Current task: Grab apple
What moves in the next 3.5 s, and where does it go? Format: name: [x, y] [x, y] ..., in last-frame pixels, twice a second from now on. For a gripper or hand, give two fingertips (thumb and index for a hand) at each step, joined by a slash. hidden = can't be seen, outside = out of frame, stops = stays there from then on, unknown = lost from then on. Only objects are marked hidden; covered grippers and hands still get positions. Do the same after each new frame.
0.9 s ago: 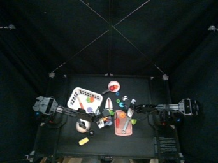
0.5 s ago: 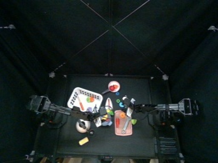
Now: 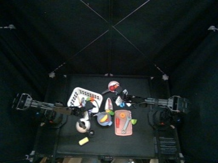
hand on the right: outside [125, 162]/[135, 161] [123, 162]/[133, 159] [122, 162]/[132, 158] stops
robot's left gripper: [97, 106]/[98, 114] [92, 103]/[93, 110] [91, 103]/[91, 110] stops
robot's right gripper: [111, 99]/[114, 94] [110, 88]/[115, 85] stops

